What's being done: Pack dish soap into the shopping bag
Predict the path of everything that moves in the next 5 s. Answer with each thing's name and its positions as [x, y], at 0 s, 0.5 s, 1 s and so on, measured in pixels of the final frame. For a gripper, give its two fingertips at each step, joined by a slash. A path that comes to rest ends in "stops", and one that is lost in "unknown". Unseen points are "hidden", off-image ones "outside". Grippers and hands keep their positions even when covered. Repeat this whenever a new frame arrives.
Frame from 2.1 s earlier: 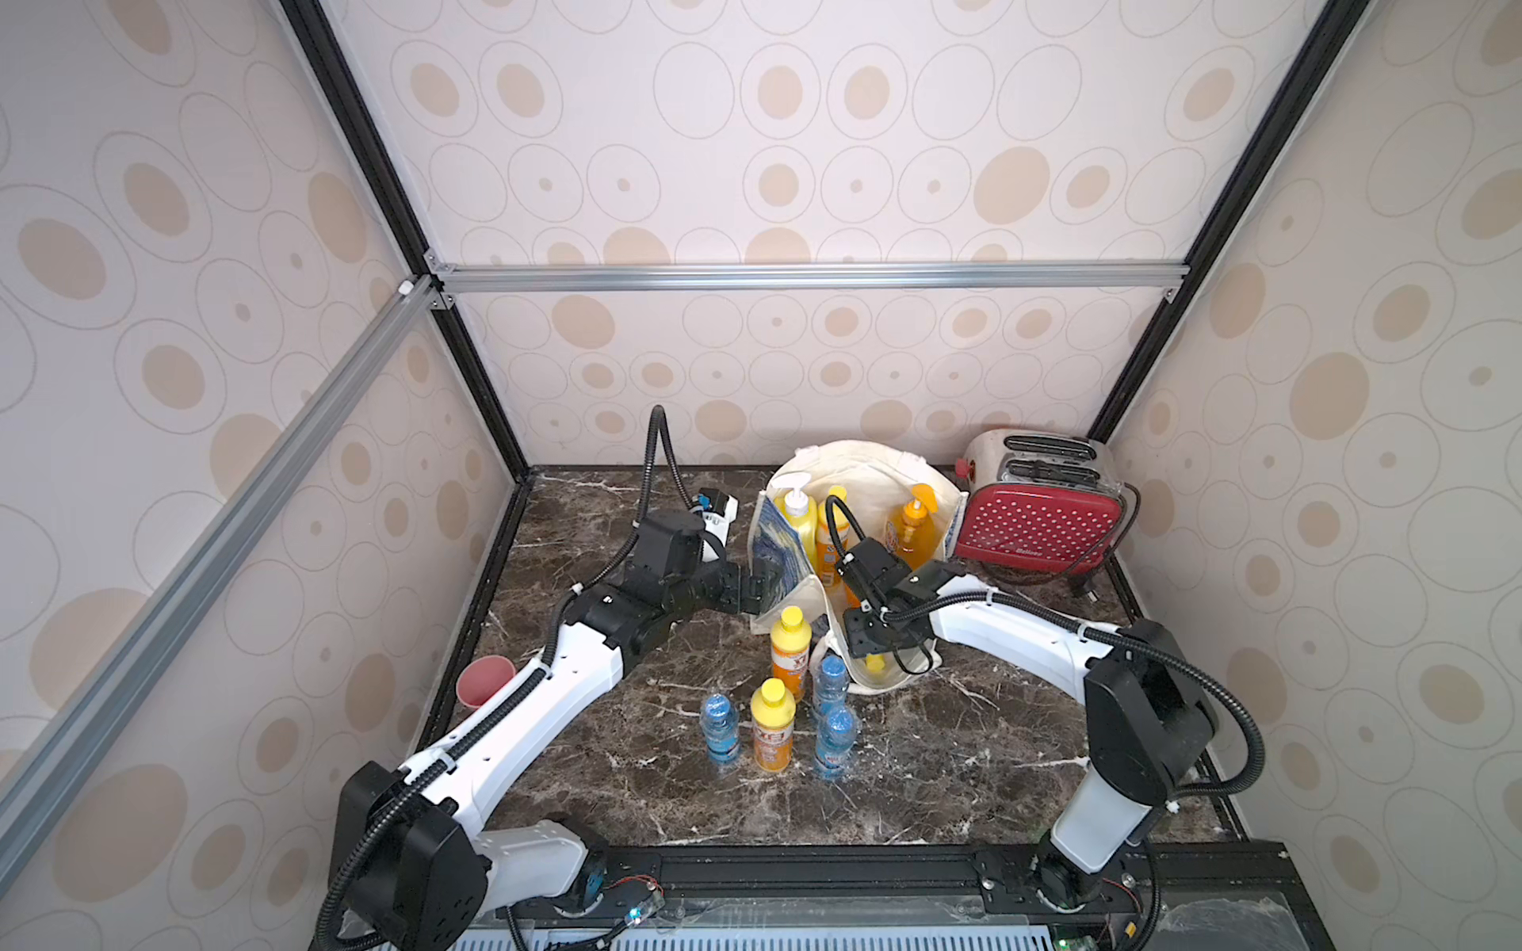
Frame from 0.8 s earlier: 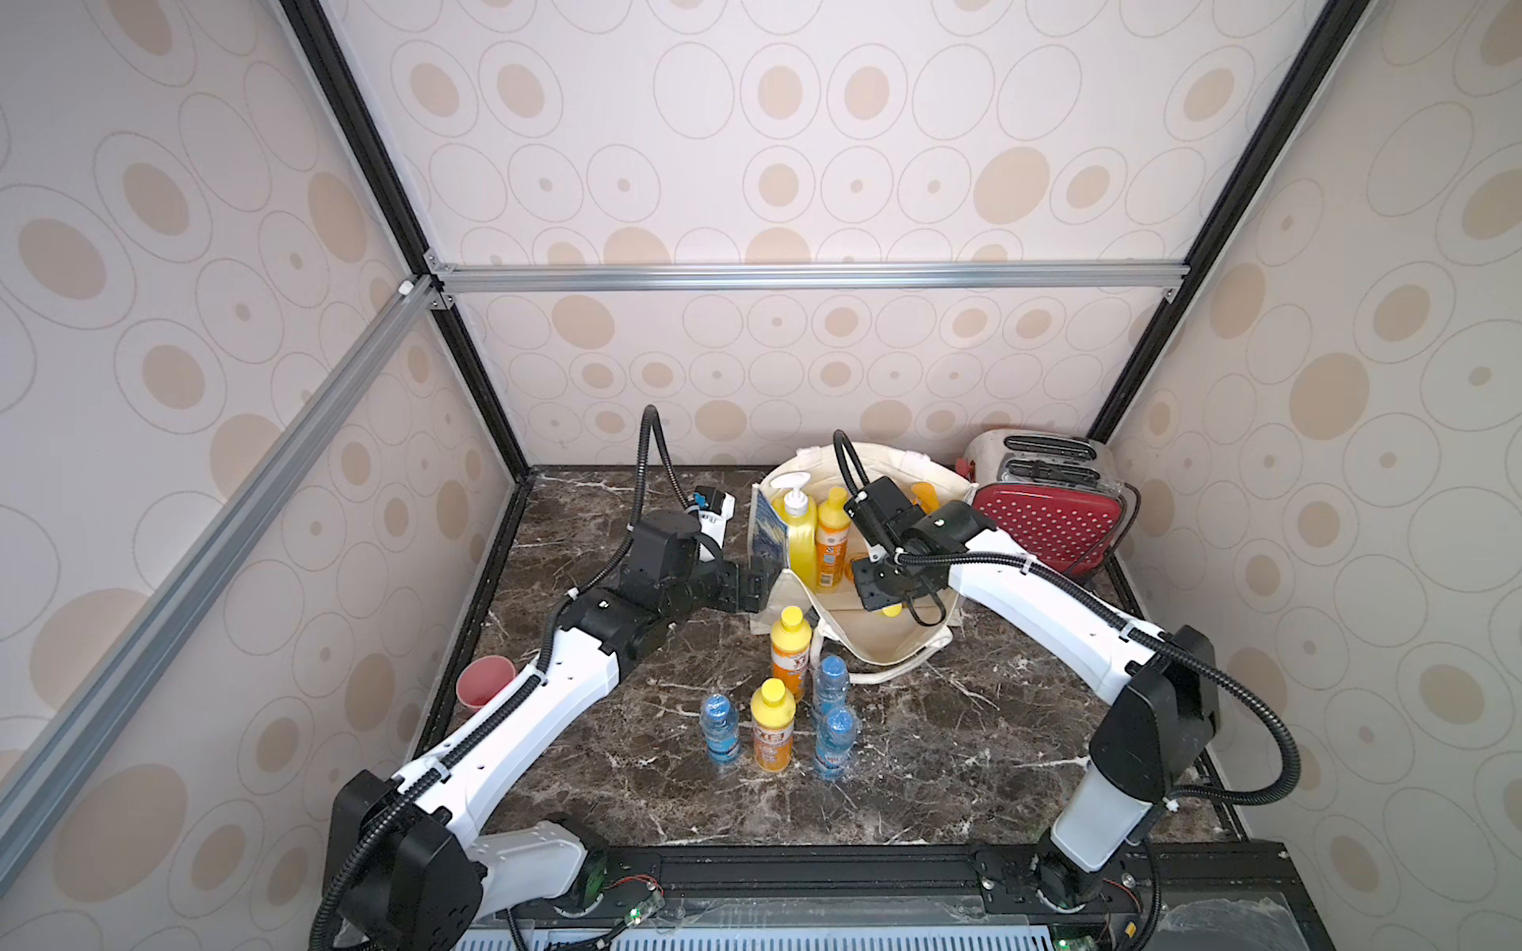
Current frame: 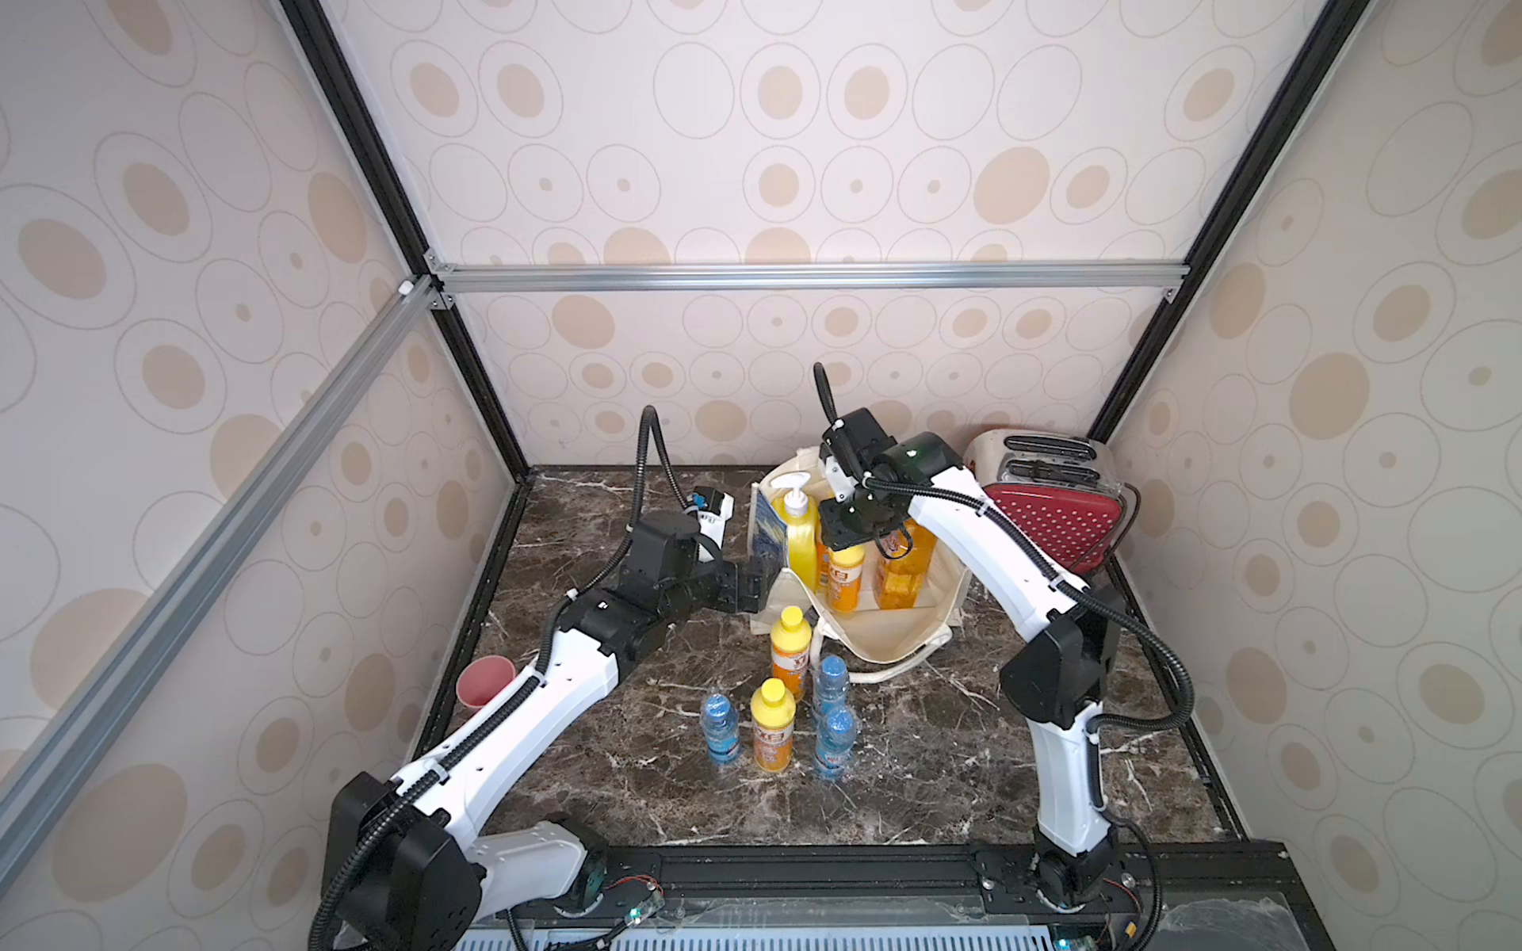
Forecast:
yellow-capped orange soap bottle: [844, 573] [870, 644] [868, 637] [867, 636] [866, 637] [866, 647] [868, 637] [867, 642] [863, 635] [857, 604] [850, 574]
robot's right gripper: [825, 536]/[847, 530] [826, 504]/[829, 504] [864, 544]/[883, 538] [871, 650]/[910, 636] [852, 664]/[892, 652] [868, 664]/[879, 661] [870, 650]/[901, 643] [858, 670]/[896, 664] [869, 660]/[884, 658] [870, 578]/[886, 575] [850, 542]/[865, 540]

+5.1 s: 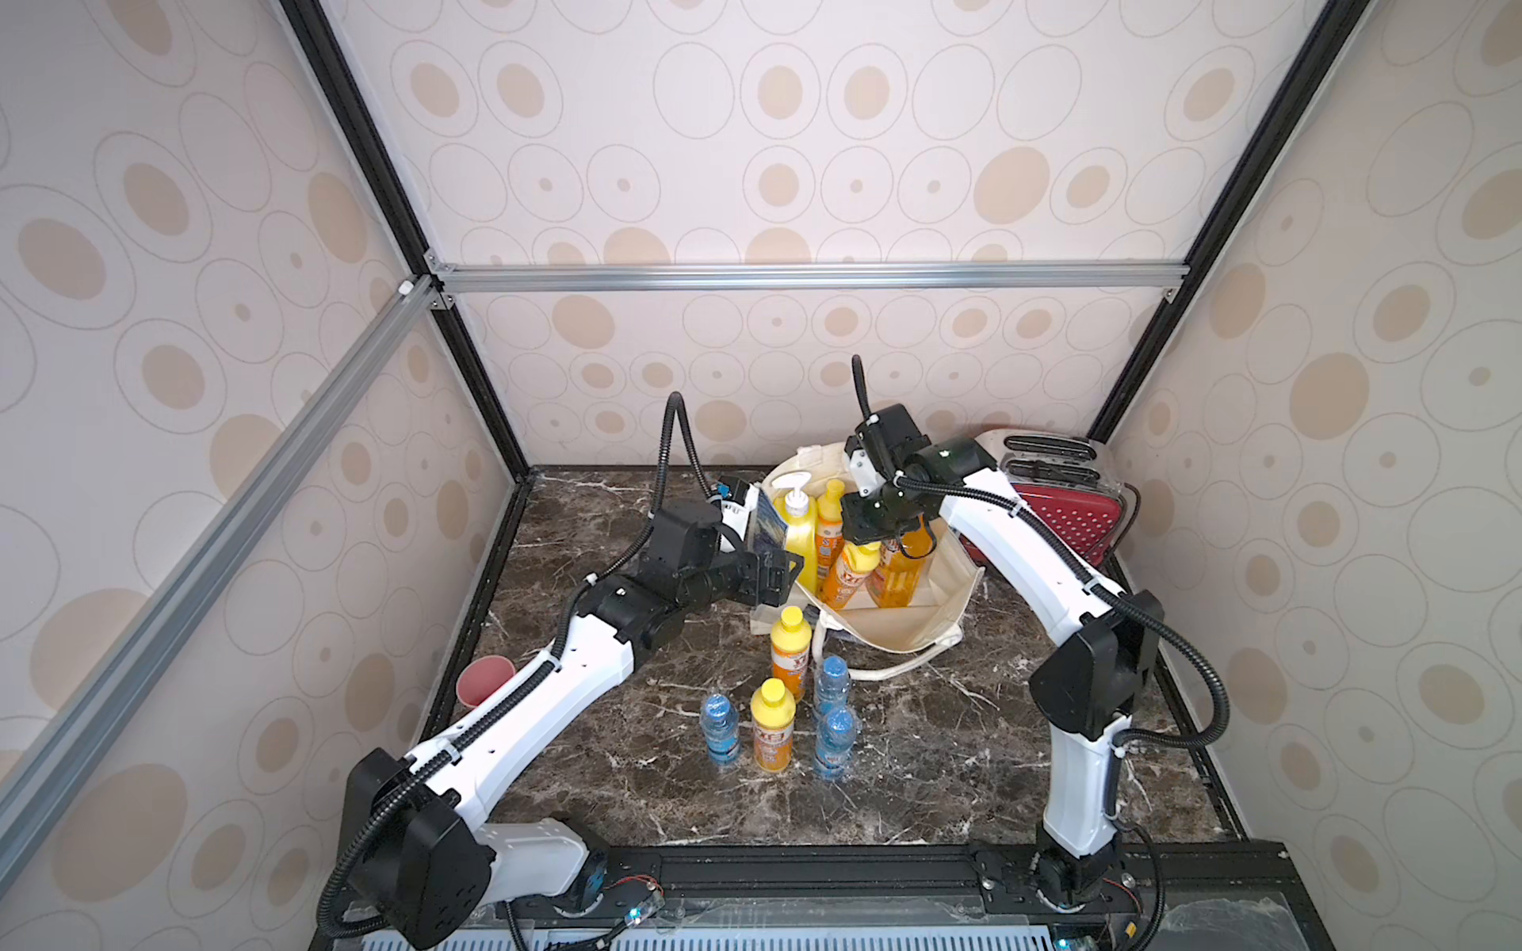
yellow-capped orange soap bottle: [849, 568] [856, 590] [863, 613] [870, 635] [868, 640] [866, 645] [867, 643] stops
robot's left gripper: [745, 548]/[802, 563] [745, 546]/[803, 560] [752, 539]/[811, 555] [758, 544]/[813, 559] [774, 548]/[813, 559] [775, 548]/[813, 559] [774, 545]/[812, 557] [771, 545]/[809, 557] [774, 550]/[813, 562] [792, 561]/[829, 576] [793, 560]/[830, 574]
robot's right gripper: [842, 531]/[856, 528] [823, 526]/[831, 525] [839, 517]/[861, 513] [872, 649]/[909, 638] [854, 671]/[893, 660] [862, 679]/[887, 673] [867, 649]/[891, 643] [868, 561]/[873, 560] [888, 620]/[901, 617] [882, 677]/[900, 673] [882, 675]/[907, 669]

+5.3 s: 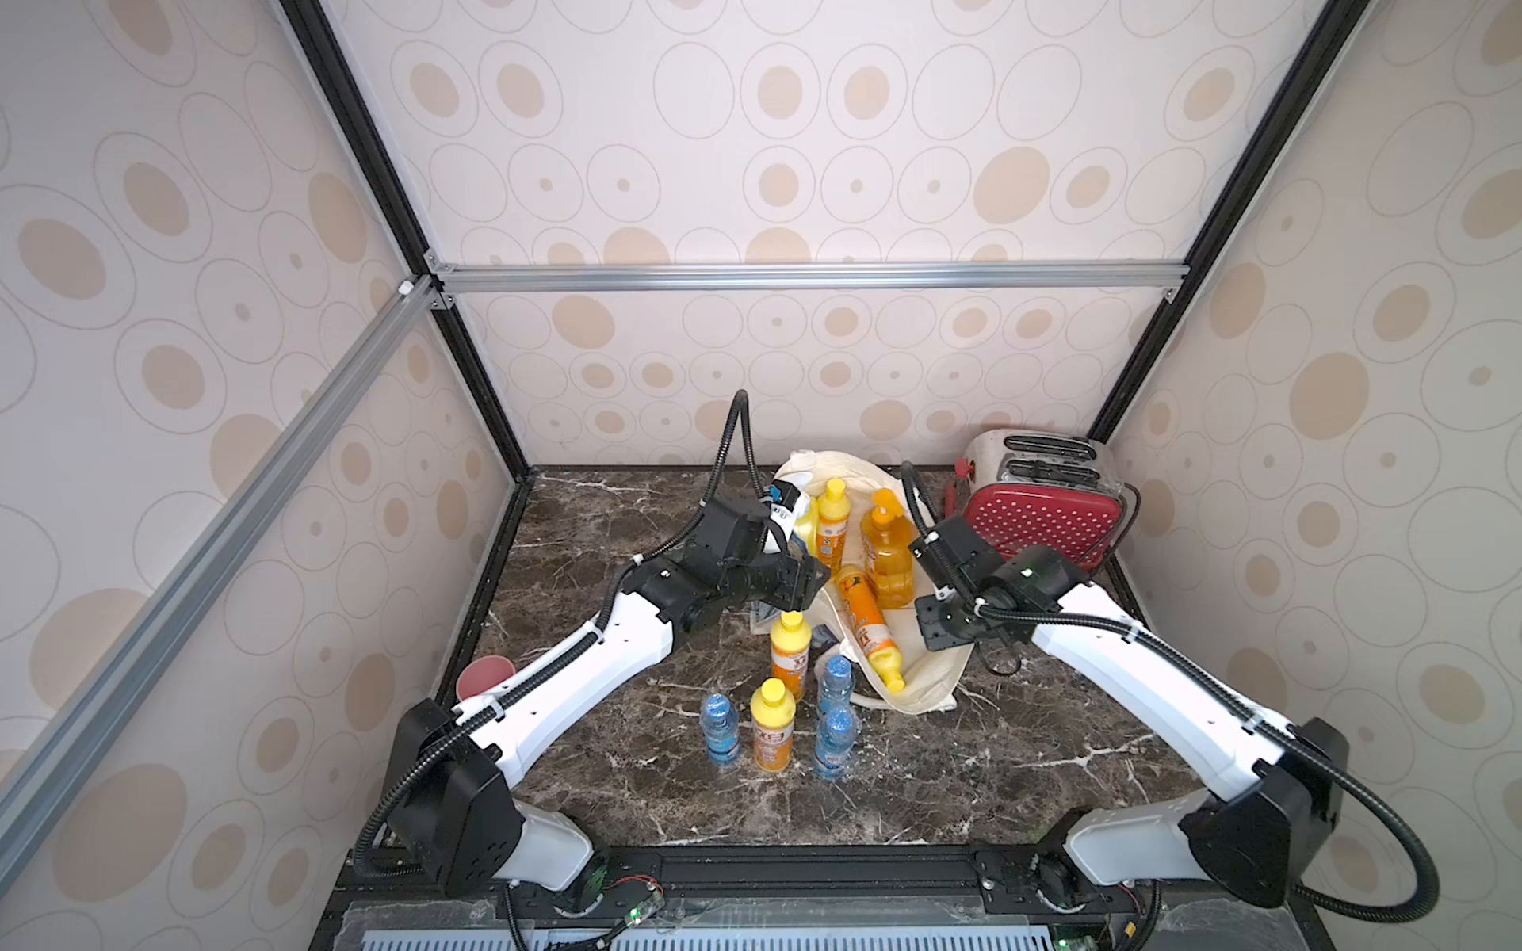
cream canvas shopping bag: [859, 575] [854, 577] [856, 580] [853, 583] [851, 585] [859, 573] [851, 523] [842, 512] stops
yellow-capped orange soap bottle: [870, 632] [870, 634] [870, 635] [869, 636] [868, 637] [866, 599] [843, 548] [830, 524] [822, 511] stops
yellow-capped orange soap bottle: [830, 525] [830, 525] [830, 525] [832, 525] [832, 525] [830, 524] [801, 504] [791, 497] stops
large orange pump bottle: [889, 549] [889, 549] [889, 549] [886, 549] [883, 549] [892, 543] [864, 496] [851, 486] stops
yellow pump bottle: [801, 533] [801, 533] [801, 533] [801, 533] [801, 533] [800, 531] [782, 513] [775, 506] stops
robot's left gripper: [792, 560]/[829, 575] [796, 558]/[834, 573] [801, 563]/[836, 576] [809, 565]/[828, 573] [809, 566]/[826, 573] [806, 562]/[826, 570] [796, 560]/[821, 570] [757, 541]/[811, 557] [696, 472]/[761, 476] [721, 458]/[780, 463] [717, 474]/[769, 478]
robot's right gripper: [926, 624]/[954, 619] [863, 634]/[884, 625] [880, 666]/[899, 661] [875, 693]/[900, 687] [876, 690]/[892, 687] [883, 617]/[899, 613] [854, 560]/[868, 556] [836, 532]/[850, 528] [813, 484]/[825, 482] [792, 485]/[801, 484] [880, 416]/[913, 410]

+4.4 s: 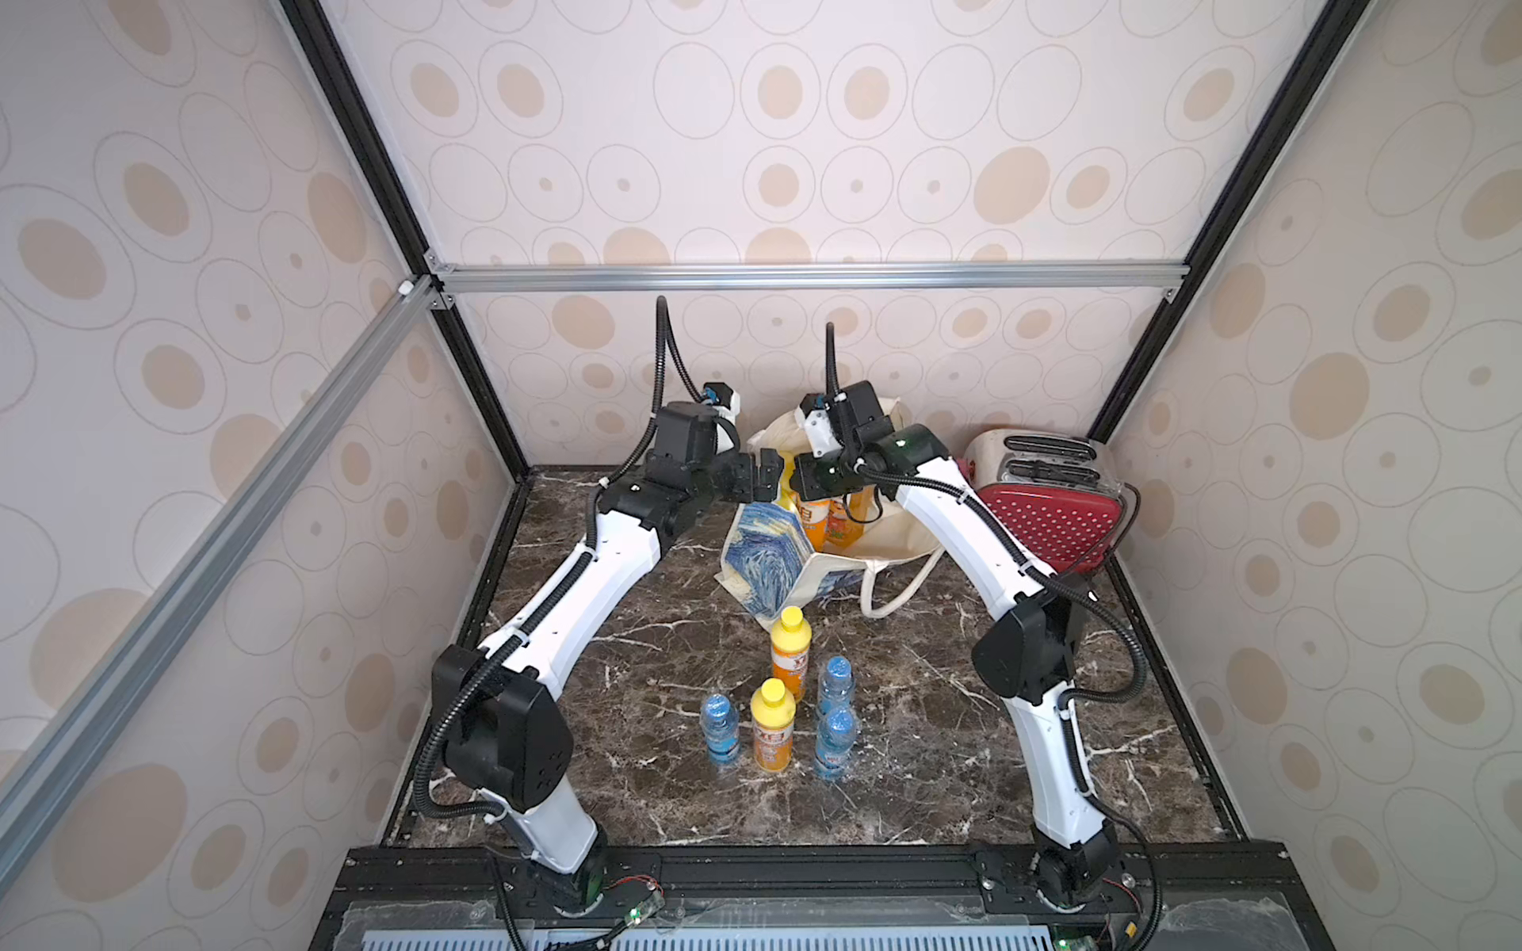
yellow-capped orange soap bottle: [816, 506] [813, 506] [813, 506] [813, 506] [815, 515] [826, 526] stops
large orange pump bottle: [847, 487] [847, 487] [847, 487] [847, 487] [859, 496] [879, 517] [882, 527] stops
robot's left gripper: [720, 457]/[780, 462] [711, 472]/[765, 475] [755, 508]/[809, 508] [774, 517]/[797, 517] [763, 519]/[766, 519] [726, 519]/[729, 519] [717, 515]/[745, 516] [670, 522]/[717, 522] [656, 552]/[708, 545] [663, 560]/[715, 554] [670, 562]/[722, 556]
robot's right gripper: [792, 479]/[798, 478] [861, 426]/[889, 420] [914, 452]/[954, 442] [922, 451]/[926, 450] [937, 456]/[937, 456] [964, 487]/[964, 487] [973, 502]/[990, 500] [883, 583]/[907, 564] [819, 678]/[846, 649] [774, 653]/[806, 627] [768, 649]/[800, 625]

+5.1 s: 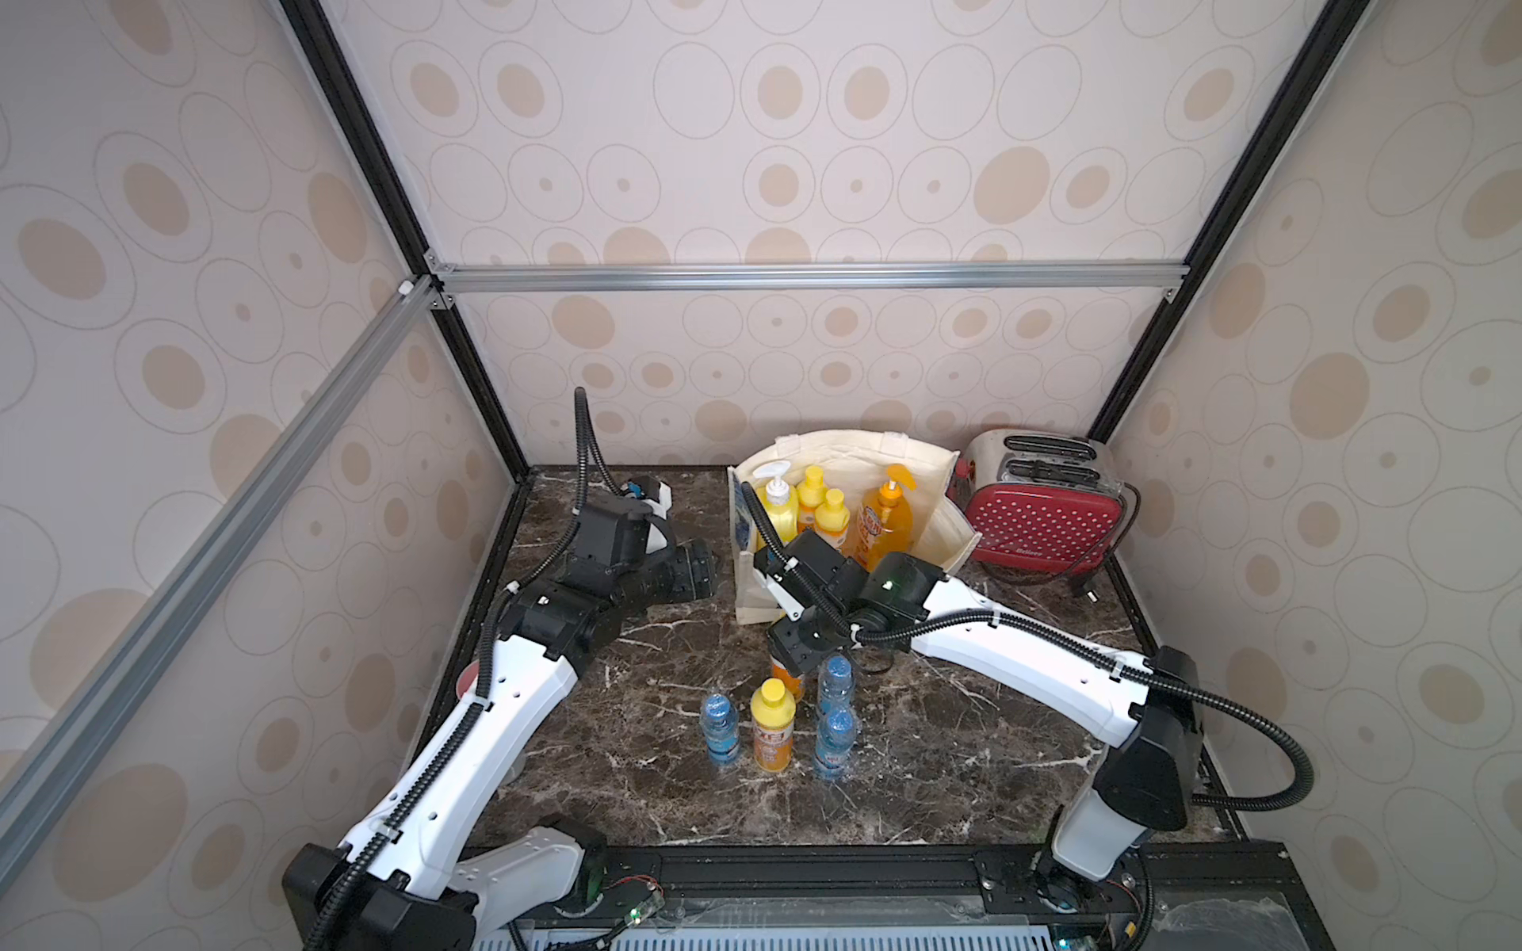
yellow-capped orange soap bottle: [790, 659] [798, 664] [817, 629] [866, 532] [881, 479] [868, 449] [863, 445] [854, 502] [852, 519] stops
robot's left gripper: [671, 562]/[722, 556] [672, 561]/[723, 555] [673, 562]/[724, 556] [694, 551]/[745, 547] [720, 554]/[771, 553] [734, 557]/[769, 557] [739, 555]/[767, 556] stops
robot's right gripper: [767, 649]/[799, 625] [767, 645]/[794, 626] [803, 625]/[831, 602] [848, 517]/[881, 495] [879, 446]/[914, 432] [851, 422]/[883, 408] [848, 415]/[879, 403] [835, 455]/[862, 446] [834, 475]/[860, 467] [830, 462]/[866, 452] [857, 463]/[890, 451]

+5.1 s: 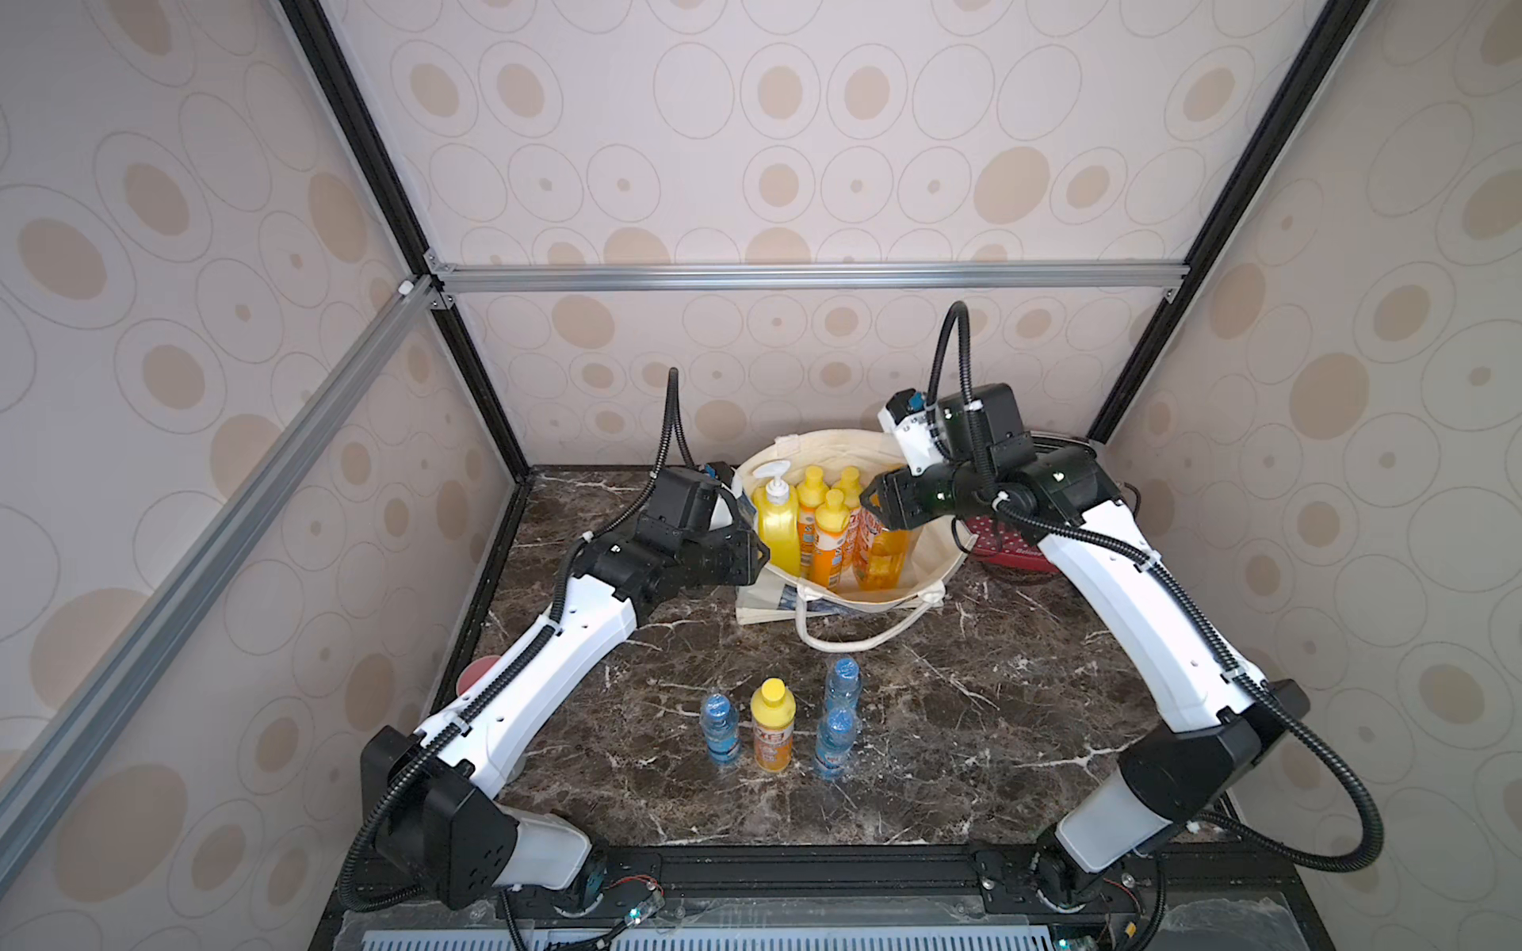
robot's left gripper: [748, 554]/[769, 555] [758, 553]/[762, 553] [757, 553]/[761, 553] [757, 555]/[761, 555] [756, 556]/[761, 556] [756, 556]/[761, 556] [756, 556]/[761, 556] [757, 556]/[761, 557] [757, 556]/[761, 556] [726, 549]/[766, 552] [653, 573]/[704, 567]
robot's right gripper: [860, 497]/[892, 484] [820, 532]/[855, 517] [813, 523]/[853, 513] [818, 521]/[847, 516] [819, 523]/[847, 518] [809, 529]/[837, 522] [804, 513]/[832, 505] [800, 523]/[827, 515] [789, 515]/[828, 503] [839, 517]/[878, 496] [823, 697]/[850, 653]

